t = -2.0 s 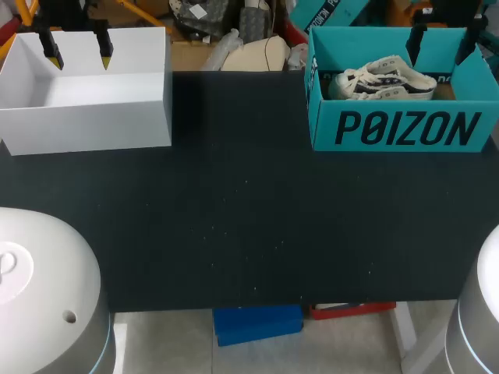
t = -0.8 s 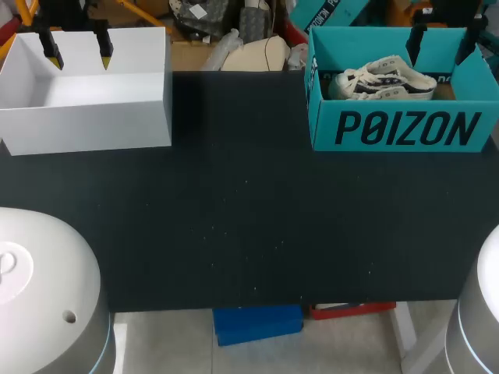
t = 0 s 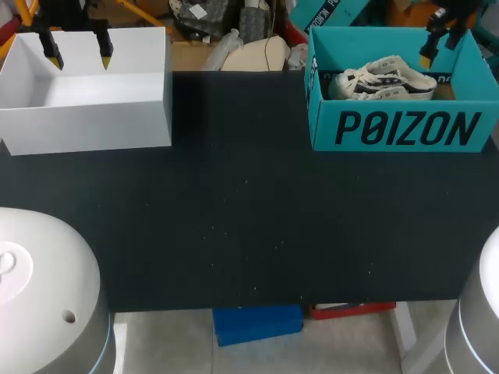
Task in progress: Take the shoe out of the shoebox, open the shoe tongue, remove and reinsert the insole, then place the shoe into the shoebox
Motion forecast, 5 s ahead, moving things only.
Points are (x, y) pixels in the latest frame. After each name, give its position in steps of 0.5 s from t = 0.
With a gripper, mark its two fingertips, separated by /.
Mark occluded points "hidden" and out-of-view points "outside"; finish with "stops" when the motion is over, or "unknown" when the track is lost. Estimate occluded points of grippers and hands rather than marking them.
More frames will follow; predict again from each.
black and white canvas sneaker: (387, 107) (387, 107) (387, 107) (387, 107) (387, 107) (387, 107) (390, 103) (406, 81) (406, 55) (349, 57) (279, 108)
robot's right gripper: (424, 67)/(447, 51) (430, 68)/(440, 45) (405, 69)/(403, 60) (402, 86)/(397, 78) (394, 100)/(390, 92) (387, 112)/(384, 105) (386, 110)/(386, 109) (402, 77)/(402, 77) (405, 43)/(404, 43) (349, 39)/(349, 38) (280, 93)/(280, 93)

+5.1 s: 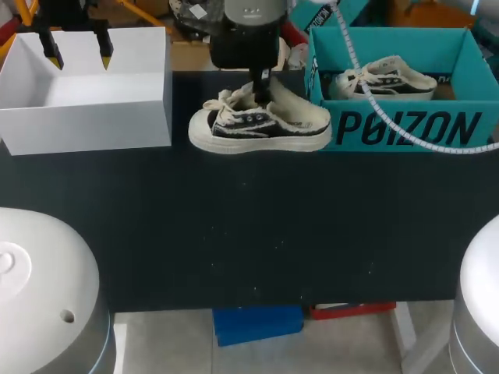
black and white canvas sneaker: (260, 122) (242, 163) (232, 190) (228, 195) stops
robot's right gripper: (265, 109)/(265, 108) (244, 148)/(244, 147) (232, 178)/(232, 177) (229, 183)/(229, 178) (226, 175)/(226, 148) (242, 162)/(236, 131) (271, 161)/(262, 130) (272, 161)/(263, 130) (271, 160)/(263, 129) (280, 168)/(274, 136) (277, 193)/(273, 162)

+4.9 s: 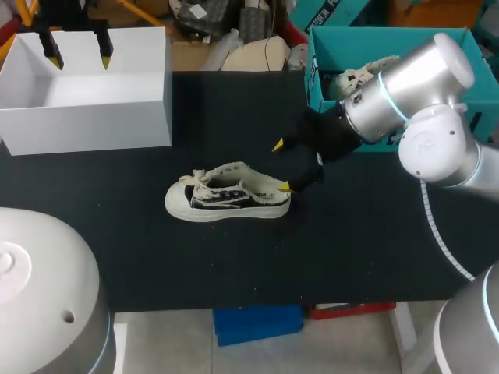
robot's left gripper: (64, 66)/(104, 66) (64, 66)/(104, 66) (64, 66)/(104, 66) (64, 66)/(104, 66) (64, 66)/(104, 66) (89, 67)/(124, 74) (133, 97)/(158, 120) (143, 94)/(149, 128) (178, 115)/(176, 153) (192, 124)/(192, 152) (181, 125)/(200, 153)
robot's right gripper: (277, 189)/(274, 157) (270, 207)/(268, 176) (265, 215)/(264, 185) (264, 217)/(263, 187) stops

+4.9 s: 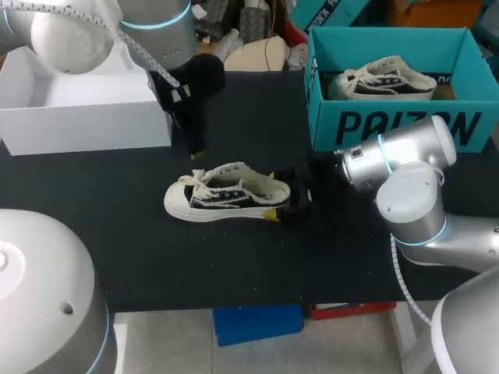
robot's left gripper: (181, 124)/(197, 155) (180, 124)/(202, 151) (191, 143)/(228, 161) (202, 163)/(243, 171) (203, 164)/(243, 173) (216, 178)/(254, 186) (216, 178)/(250, 191) (216, 181)/(230, 188) (228, 176)/(228, 177) (203, 172)/(204, 173) (159, 174)/(179, 180)

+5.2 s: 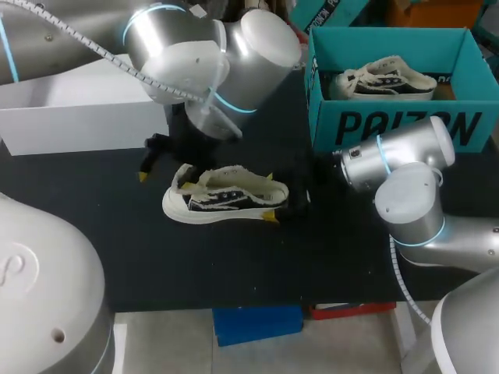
robot's left gripper: (143, 177)/(175, 184) (131, 189)/(170, 196) (134, 194)/(173, 201) (169, 163)/(197, 170) (221, 162)/(221, 162) (225, 162)/(225, 162) (221, 156)/(221, 156) (223, 158)/(223, 158) (228, 168)/(228, 168) (230, 169)/(230, 169) (236, 181)/(236, 181)

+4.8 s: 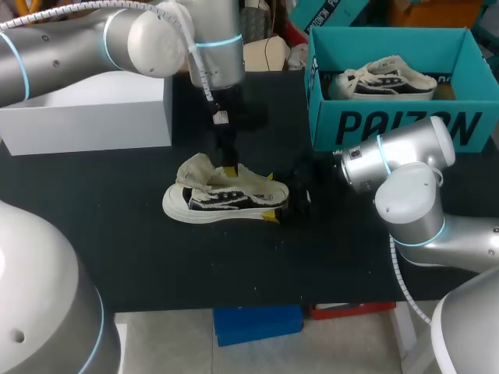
robot's left gripper: (235, 176)/(235, 176) (238, 186)/(238, 186) (241, 202)/(241, 202) (240, 211)/(240, 211) (241, 214)/(241, 214) (237, 207)/(237, 214) (232, 205)/(232, 215) (229, 196)/(230, 206) (227, 192)/(228, 201) (230, 195)/(231, 202) (233, 197)/(233, 200)

